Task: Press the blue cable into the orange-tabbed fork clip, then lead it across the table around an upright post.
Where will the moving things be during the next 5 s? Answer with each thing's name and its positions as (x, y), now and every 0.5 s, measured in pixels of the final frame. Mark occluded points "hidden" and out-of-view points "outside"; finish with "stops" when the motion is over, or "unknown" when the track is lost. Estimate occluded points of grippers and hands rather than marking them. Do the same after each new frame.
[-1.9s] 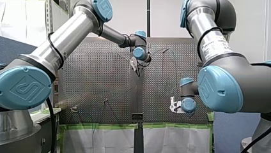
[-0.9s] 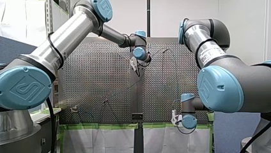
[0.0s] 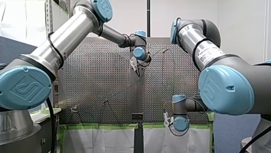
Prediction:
blue cable: (135, 83) (135, 79) (136, 81) (137, 86) (138, 94) (138, 95) (137, 92) (137, 84) (135, 78) (135, 75) (137, 79)
robot's left gripper: (149, 59) (149, 59) (148, 60) (150, 59) (153, 55) (155, 55) (156, 56) (156, 47) (156, 41) (158, 39) (158, 42)
robot's right gripper: (183, 119) (191, 127) (199, 126) (193, 118) (190, 114) (191, 114) stops

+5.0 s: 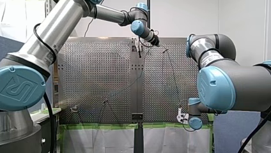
blue cable: (137, 79) (137, 80) (137, 80) (136, 80) (136, 80) (136, 79) (133, 74) stops
robot's left gripper: (158, 42) (158, 42) (159, 42) (154, 44) (152, 44) (152, 43) (153, 36) (157, 35) (159, 33) (160, 36) (161, 32)

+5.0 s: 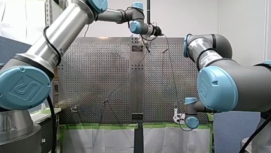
blue cable: (135, 73) (135, 73) (135, 74) (136, 78) stops
robot's left gripper: (161, 32) (162, 33) (161, 34) (158, 38) (159, 38) (162, 36) (164, 39) (160, 39) stops
robot's right gripper: (187, 116) (187, 116) (187, 116) (186, 116) (185, 116) (185, 116) (184, 116) (184, 116) (185, 116) (191, 116) (194, 114)

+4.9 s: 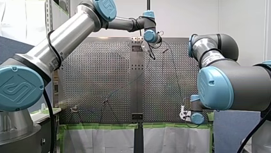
blue cable: (137, 78) (137, 82) (137, 85) (137, 84) (137, 79) (137, 78) (137, 77) (137, 77) (136, 76) (136, 76) (136, 79)
robot's left gripper: (159, 39) (157, 39) (156, 50) (156, 48) (162, 40) (163, 41) (163, 39) (161, 40) (157, 39) (156, 37) (157, 40)

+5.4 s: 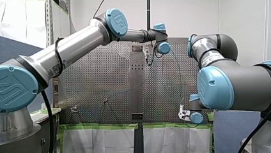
robot's left gripper: (157, 46) (160, 48) (163, 50) (163, 51) (162, 52) (163, 49) (163, 49) (165, 45) stops

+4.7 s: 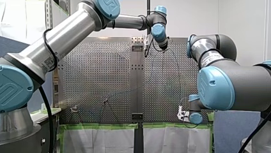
robot's left gripper: (165, 46) (165, 45) (163, 35) (158, 24) (153, 14) (147, 3) outside (143, 13) (141, 28) (138, 46) (132, 59)

